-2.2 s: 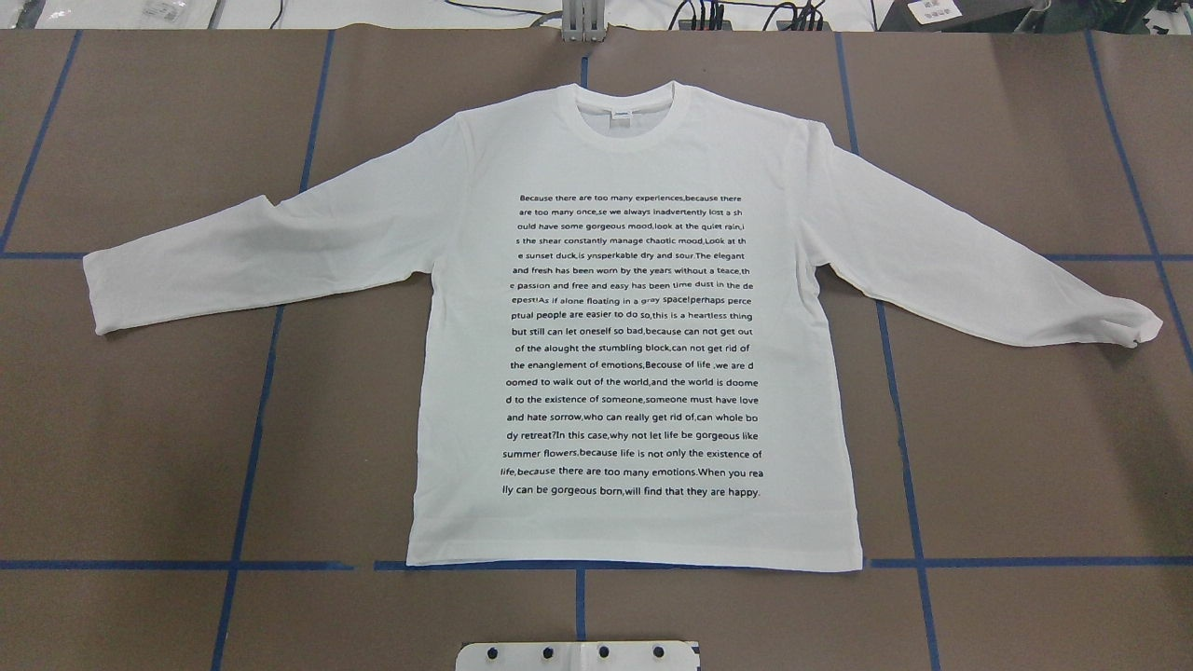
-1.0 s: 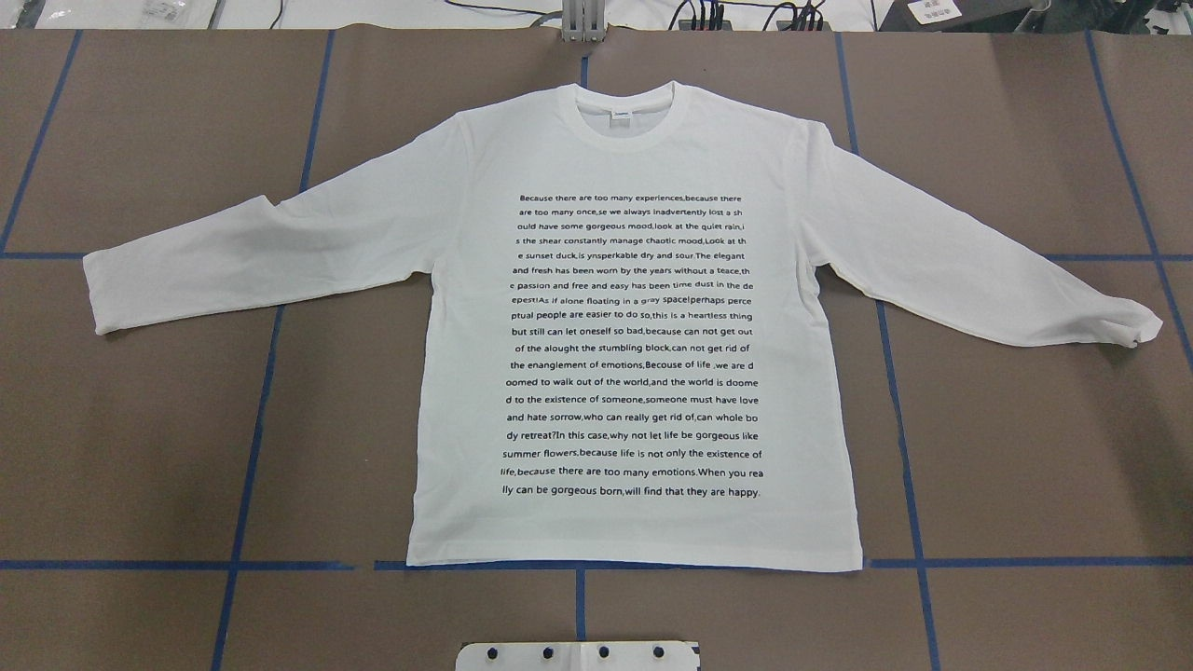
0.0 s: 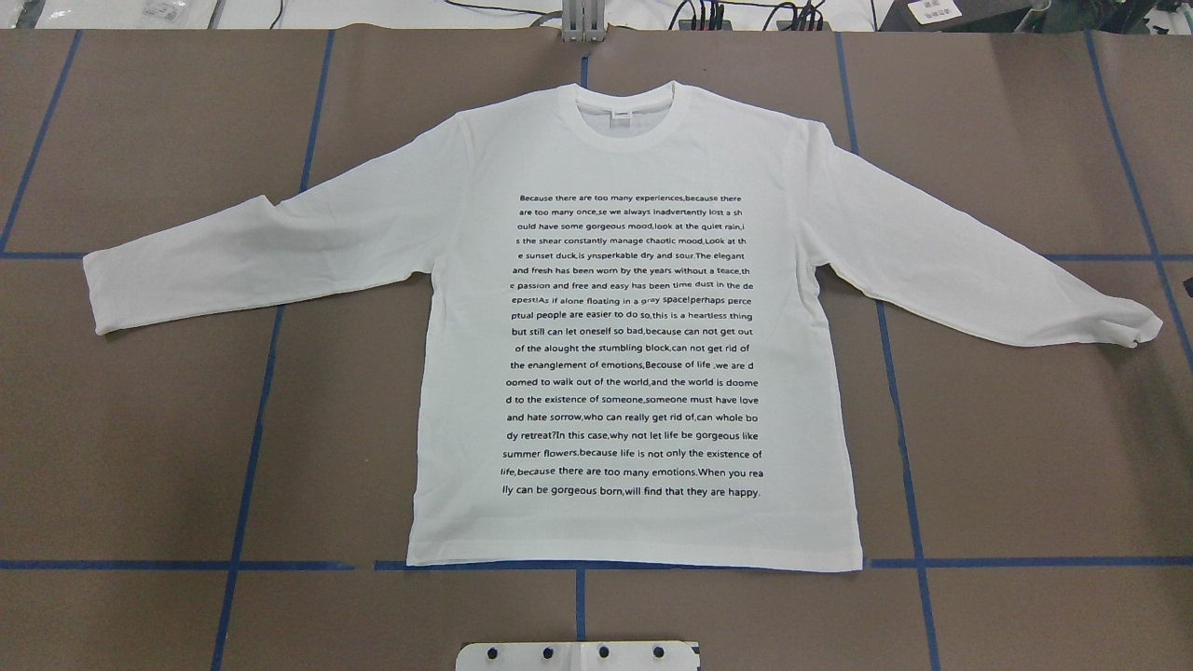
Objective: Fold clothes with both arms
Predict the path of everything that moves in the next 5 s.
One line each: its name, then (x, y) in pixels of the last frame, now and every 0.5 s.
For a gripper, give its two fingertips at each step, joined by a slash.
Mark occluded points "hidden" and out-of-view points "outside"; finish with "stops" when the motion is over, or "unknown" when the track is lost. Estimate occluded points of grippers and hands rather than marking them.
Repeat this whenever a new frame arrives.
robot's right gripper: (1189, 292)/outside (1151, 309)/outside (1137, 312)/(1191, 314) (1130, 310)/(1178, 313) (1134, 315)/(1167, 317) (1135, 317)/(1169, 320) (1137, 321)/(1167, 324) (1143, 326)/(1158, 327) (1142, 324)/(1143, 324) (1161, 291)/(1161, 292) (1107, 221)/(1108, 221)

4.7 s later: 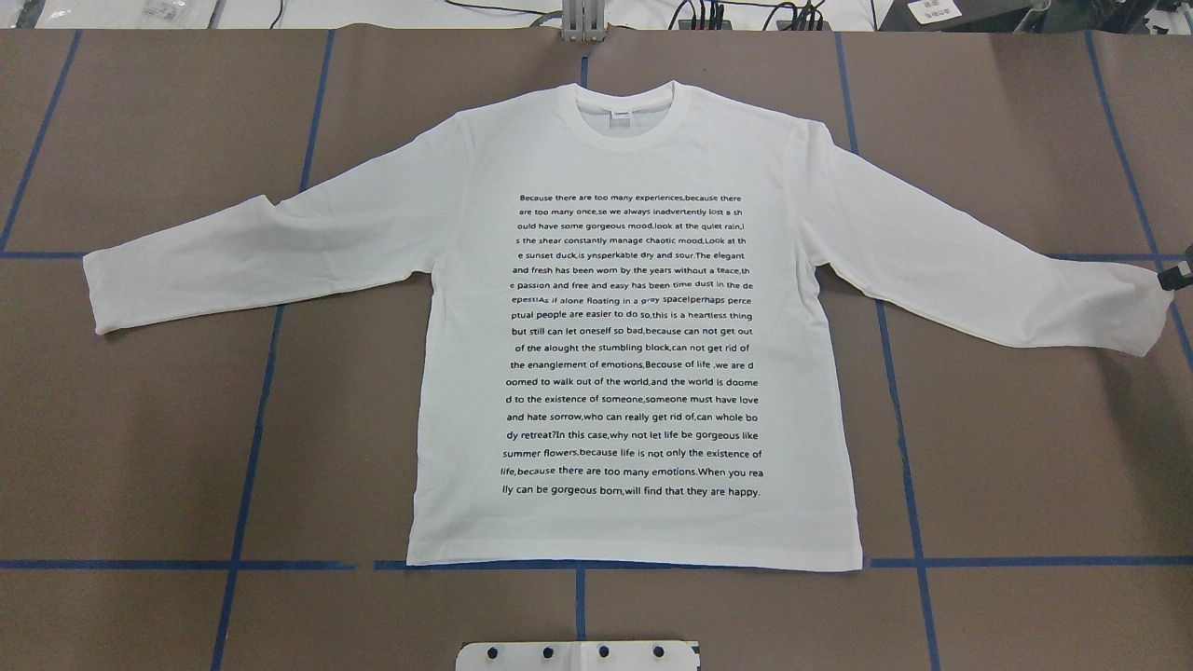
white long-sleeve printed shirt: (632, 321) (613, 323) (593, 326) (582, 328) stops
robot's left gripper: outside outside outside outside outside outside outside (21, 225)/(79, 230) (68, 251)/(118, 255) (84, 267)/(123, 270) (82, 260)/(118, 264)
robot's right gripper: (1158, 265)/(1159, 266) (1022, 189)/(1023, 190) (734, 175)/(735, 176) (517, 192)/(519, 193) (452, 212)/(453, 213) (438, 215)/(457, 225) (412, 182)/(478, 222) (567, 154)/(628, 199) (669, 151)/(729, 194) (678, 152)/(738, 194) (680, 150)/(740, 193)

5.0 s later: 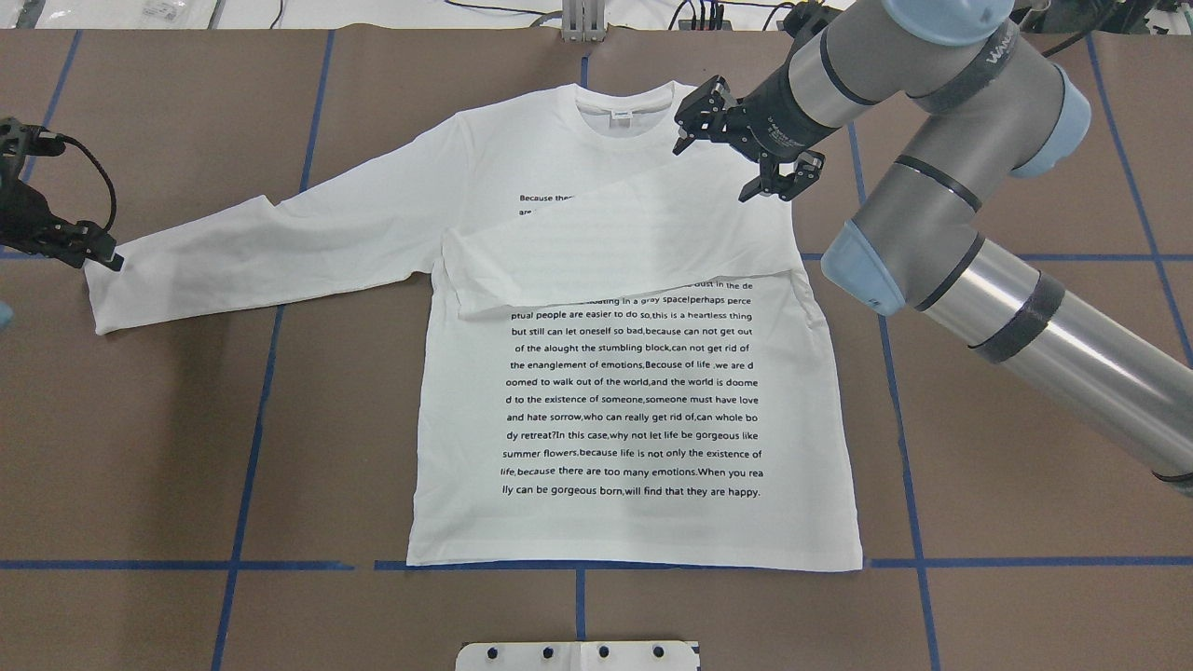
robot's right gripper: (680, 150)/(740, 193) (682, 149)/(741, 192) (686, 151)/(745, 194) (688, 153)/(747, 195) (689, 152)/(748, 195) (694, 155)/(753, 198) (697, 155)/(757, 198) (702, 158)/(761, 201) stops

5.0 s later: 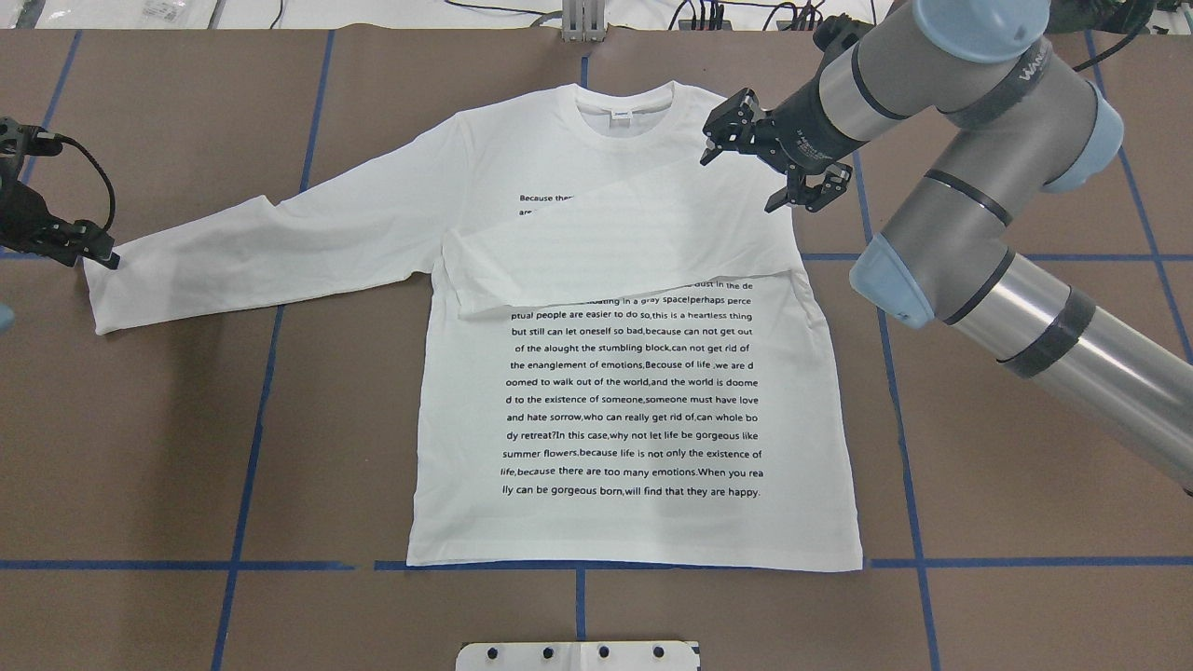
white long-sleeve printed shirt: (582, 328) (582, 328) (582, 328) (582, 328) (593, 330) (604, 332) (614, 335) (624, 339) stops
robot's left gripper: (76, 261)/(116, 264) (80, 262)/(116, 265) (86, 263)/(114, 266) (104, 262)/(106, 263) (167, 236)/(168, 236) (382, 227)/(383, 227) (634, 233)/(636, 232) (749, 285)/(751, 285) (779, 313)/(781, 313) (789, 298)/(798, 295) (781, 284)/(816, 272)
robot's right gripper: (706, 161)/(765, 204) (707, 161)/(766, 204) (710, 160)/(769, 203) (715, 157)/(773, 200) (757, 142)/(815, 187) (877, 144)/(935, 181) (963, 157)/(1021, 189) (982, 162)/(1040, 193) (994, 166)/(1052, 197) stops

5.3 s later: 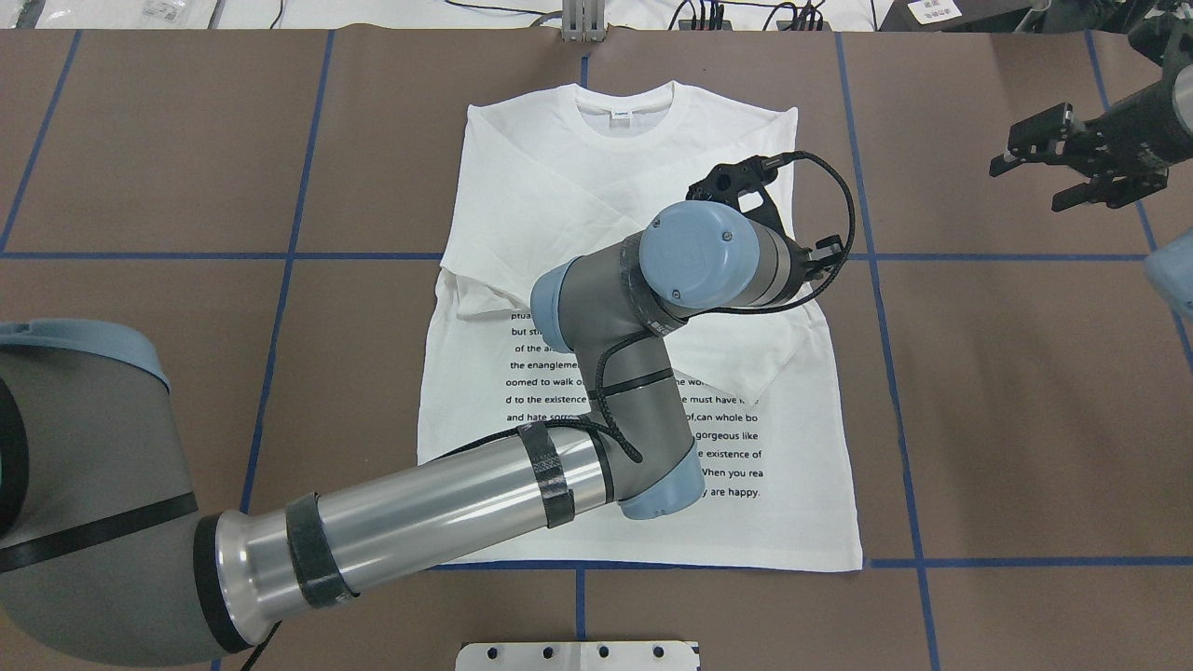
robot's left gripper: (764, 276)/(807, 261) (640, 279)/(687, 267) (479, 295)/(531, 289) (457, 297)/(510, 291) (448, 302)/(501, 296) (446, 304)/(499, 298) (446, 304)/(499, 299) (443, 306)/(496, 301) (442, 309)/(495, 304) (429, 334)/(481, 323) (419, 497)/(466, 476)
robot's right gripper: (983, 202)/(1043, 233) (919, 308)/(982, 344) (819, 432)/(877, 475) (803, 519)/(851, 561) (815, 545)/(863, 588) (828, 551)/(875, 593) (829, 554)/(870, 590) (832, 552)/(868, 584) (842, 559)/(855, 570) (847, 561)/(848, 562) (851, 552)/(852, 553)

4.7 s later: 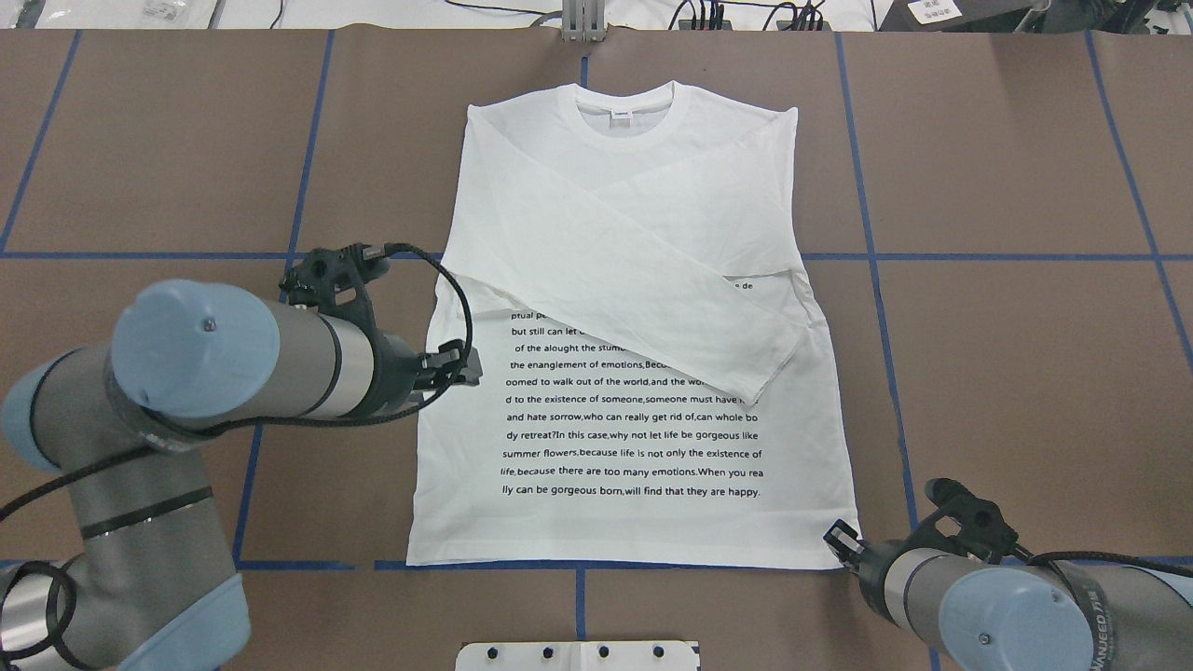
white long-sleeve printed shirt: (632, 341) (632, 341) (632, 341) (632, 341) (632, 341) (632, 341) (631, 343) (620, 367) (603, 395) (602, 349) (602, 309)
robot's left gripper: (424, 390)/(474, 374) (419, 544)/(463, 522) (393, 576)/(438, 554) (390, 567)/(434, 546) (391, 561)/(435, 542) (412, 559)/(428, 551) (421, 551)/(421, 551) (413, 608)/(414, 607) (403, 647)/(403, 647) (404, 502)/(405, 502) (418, 313)/(419, 313)
robot's right gripper: (848, 557)/(849, 558) (852, 547)/(853, 547) (853, 537)/(854, 538) (853, 534)/(854, 535) (852, 533)/(853, 534) (852, 533)/(852, 534) (851, 534)/(852, 535) (835, 557)/(836, 558) (818, 587)/(819, 588) (840, 483)/(841, 483) (824, 304)/(824, 305)

